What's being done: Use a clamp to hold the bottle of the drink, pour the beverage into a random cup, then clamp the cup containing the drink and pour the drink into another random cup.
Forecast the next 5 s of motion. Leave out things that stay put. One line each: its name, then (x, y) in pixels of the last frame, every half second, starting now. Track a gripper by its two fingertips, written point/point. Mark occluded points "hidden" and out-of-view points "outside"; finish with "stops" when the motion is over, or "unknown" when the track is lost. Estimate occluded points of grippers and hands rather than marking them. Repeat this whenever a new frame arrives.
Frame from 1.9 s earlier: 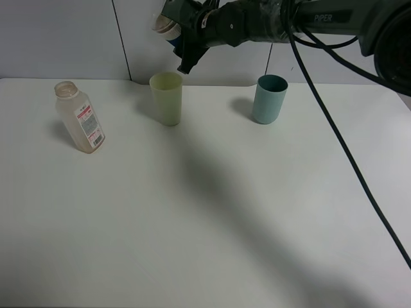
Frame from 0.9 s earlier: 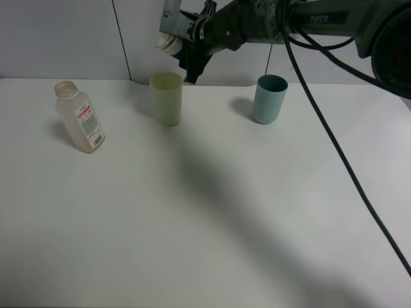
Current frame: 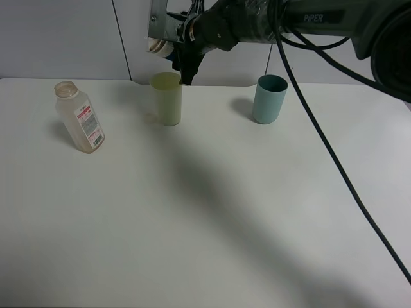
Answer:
clear cup with blue sleeve: (170, 51) (171, 53) (175, 54) (177, 50) (178, 47) (180, 49) (182, 54) (184, 58) (189, 59) (193, 59) (196, 59)
black robot gripper: (173, 66)/(178, 44) (175, 68)/(180, 45) (179, 70)/(183, 47) (181, 66)/(185, 43) (182, 63)/(186, 39) (183, 65)/(187, 42) (186, 70)/(190, 46) (189, 76)/(193, 50) (194, 75)/(197, 50) (199, 75)/(201, 49) (202, 75)/(203, 49)

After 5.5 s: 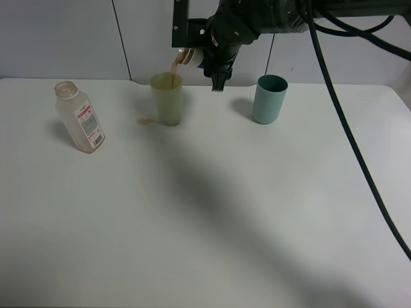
clear cup with blue sleeve: (198, 58) (198, 58) (197, 58) (195, 58) (196, 57) (197, 56) (197, 55) (197, 54) (195, 52) (194, 50) (193, 49)
black robot gripper: (205, 74)/(205, 48) (205, 74)/(205, 47) (203, 74)/(203, 47) (201, 74)/(201, 47) (202, 73)/(201, 46) (205, 71)/(202, 44) (205, 70)/(201, 43) (205, 69)/(201, 42) (204, 68)/(199, 41) (202, 66)/(197, 39) (202, 65)/(196, 38)

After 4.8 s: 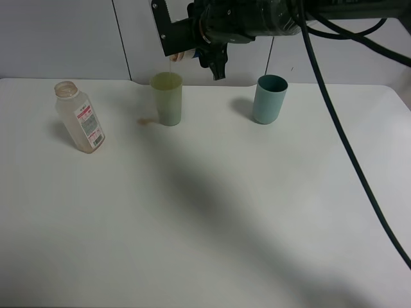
clear cup with blue sleeve: (193, 49) (193, 49) (191, 52) (189, 49) (189, 47) (189, 41) (189, 35) (193, 20) (201, 25) (202, 50) (227, 94)
black robot gripper: (202, 65)/(196, 38) (202, 65)/(196, 38) (199, 68)/(193, 40) (196, 66)/(190, 38) (197, 64)/(191, 36) (189, 57)/(194, 33) (180, 50)/(198, 31) (175, 28)/(205, 20) (180, 26)/(213, 26) (186, 58)/(217, 51) (215, 119)/(245, 102)

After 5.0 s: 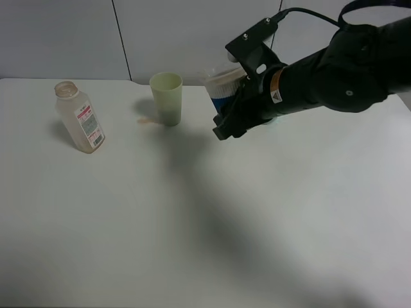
clear cup with blue sleeve: (227, 94) (244, 121) (247, 123) (234, 128) (230, 135) (231, 141) (237, 138) (238, 138) (241, 139) stops
black robot gripper: (215, 119)/(245, 102) (234, 150)/(261, 129) (234, 150)/(263, 133) (219, 153)/(249, 138) (214, 157)/(244, 143) (215, 160)/(244, 146) (218, 154)/(249, 144) (219, 153)/(251, 144) (220, 155)/(256, 142) (217, 147)/(261, 133) (219, 142)/(263, 125)

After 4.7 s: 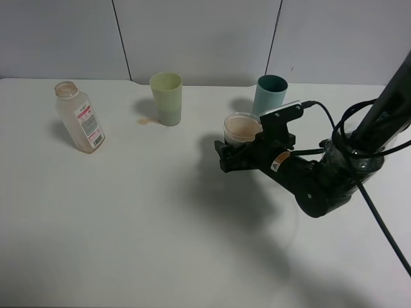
black robot gripper: (216, 142)/(263, 128) (221, 140)/(264, 122) (233, 106)/(276, 95) (250, 78)/(295, 71) (304, 74)/(347, 68) (377, 87)/(410, 83) outside outside outside outside outside

